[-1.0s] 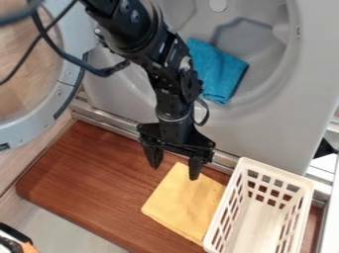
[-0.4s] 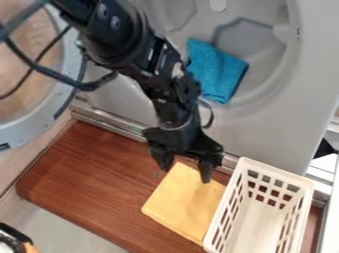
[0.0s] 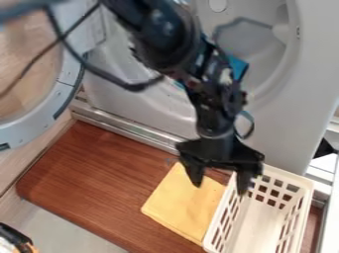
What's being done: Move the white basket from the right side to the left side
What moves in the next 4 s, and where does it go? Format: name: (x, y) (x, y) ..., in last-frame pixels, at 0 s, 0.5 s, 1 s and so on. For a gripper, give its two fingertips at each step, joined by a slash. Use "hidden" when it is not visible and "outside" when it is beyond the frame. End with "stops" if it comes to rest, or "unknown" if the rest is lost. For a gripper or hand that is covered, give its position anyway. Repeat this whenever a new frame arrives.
white plastic basket: (261, 213) (268, 217) (283, 222) (279, 218) (228, 196) (155, 177) (124, 157) (121, 156) (121, 162)
black robot gripper: (198, 186)/(242, 195) (219, 207)/(254, 217) (237, 216)/(257, 222) (238, 203)/(250, 208) (191, 175)/(202, 181) (122, 158)/(132, 164) (98, 142)/(106, 148) (97, 142)/(106, 147) (102, 151)/(111, 157)

